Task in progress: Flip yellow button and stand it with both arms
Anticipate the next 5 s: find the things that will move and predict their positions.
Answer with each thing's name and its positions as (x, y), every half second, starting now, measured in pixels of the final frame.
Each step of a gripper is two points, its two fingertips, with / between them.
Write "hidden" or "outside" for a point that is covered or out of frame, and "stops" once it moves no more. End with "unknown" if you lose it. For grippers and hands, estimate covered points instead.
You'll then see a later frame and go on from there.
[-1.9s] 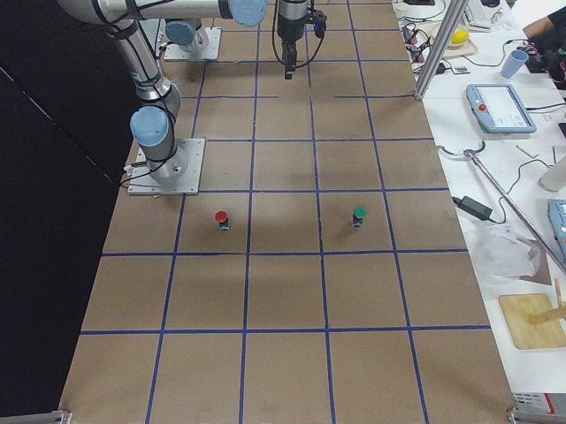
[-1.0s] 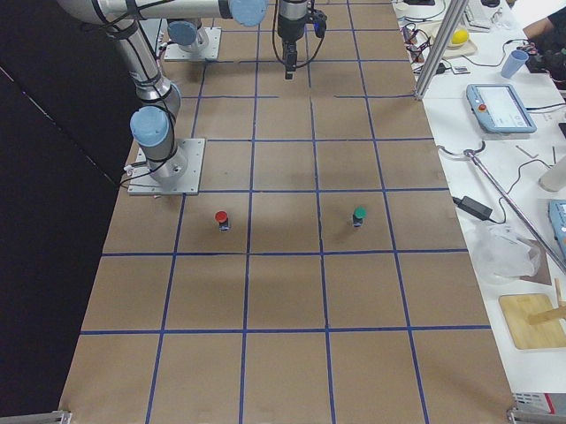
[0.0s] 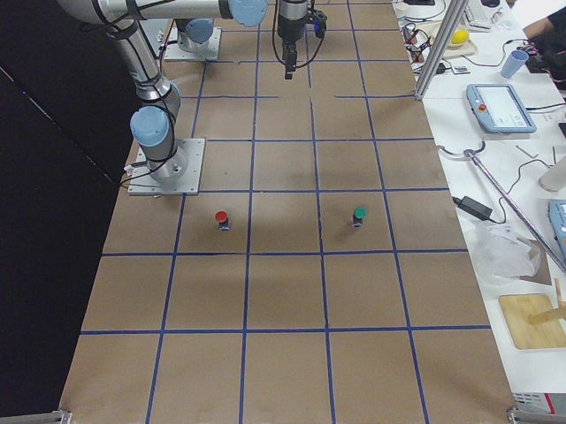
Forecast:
robot's left gripper: outside outside (292, 2)/(282, 8) (294, 4)/(283, 10) (293, 6)/(286, 10) (289, 8)/(285, 10) outside/(288, 1) (299, 4)/(295, 4) (298, 8)/(297, 4) outside outside
robot's right gripper: (286, 62)/(288, 79) (288, 62)/(290, 80) (290, 63)/(288, 81) (292, 65)/(287, 81) (295, 68)/(288, 85) (296, 71)/(288, 87) (301, 70)/(289, 87) (311, 51)/(292, 68) (318, 36)/(296, 50) (326, 22)/(301, 34) (325, 5)/(299, 18)

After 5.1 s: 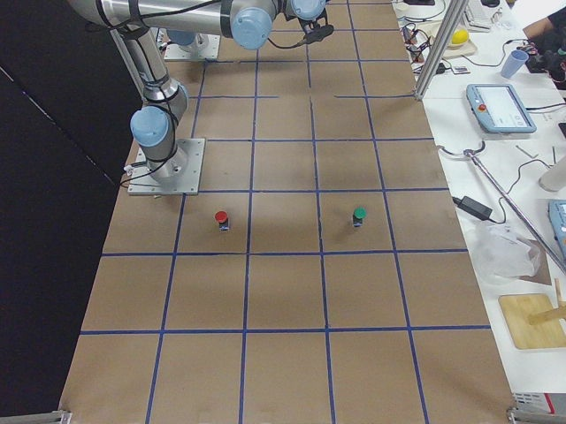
yellow push button: hidden hidden hidden hidden hidden hidden hidden hidden (293, 72) (298, 120) (300, 156)
robot's left gripper: outside outside outside outside outside outside outside (298, 3)/outside (301, 9)/(305, 1) outside outside
robot's right gripper: (322, 3)/(296, 15) outside/(287, 7) outside/(280, 4) outside/(279, 1) outside outside outside (311, 15)/(299, 19) (309, 65)/(300, 72) (304, 116)/(299, 124) (307, 155)/(305, 163)

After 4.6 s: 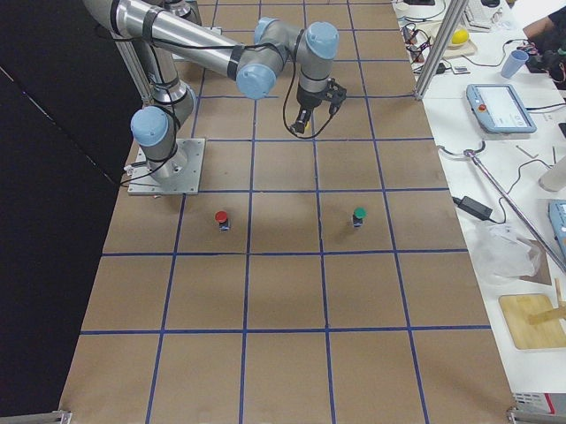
yellow push button: (299, 127) (300, 160) (300, 194) (300, 206) (299, 209) (298, 212) (297, 213) stops
robot's right gripper: (305, 122)/(301, 131) (307, 158)/(305, 166) (307, 188)/(307, 196) (306, 205)/(306, 212) (305, 206)/(305, 214) (302, 207)/(303, 215) (302, 208)/(302, 216) (301, 208)/(301, 216) (299, 205)/(298, 217) (296, 204)/(295, 221) (298, 193)/(296, 213)

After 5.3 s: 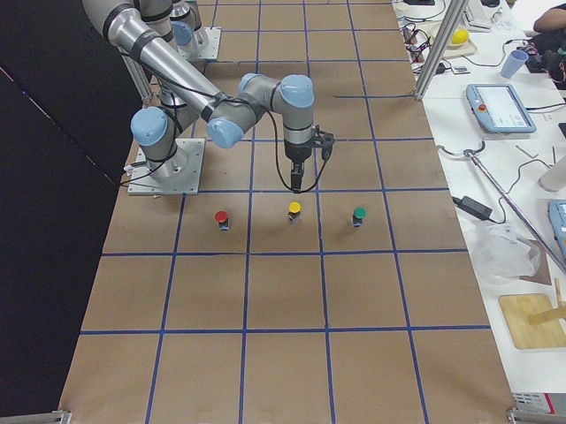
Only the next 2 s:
robot's right gripper: (301, 174)/(297, 194) (302, 116)/(297, 135) (287, 69)/(285, 86) (283, 63)/(282, 81) (283, 60)/(282, 78)

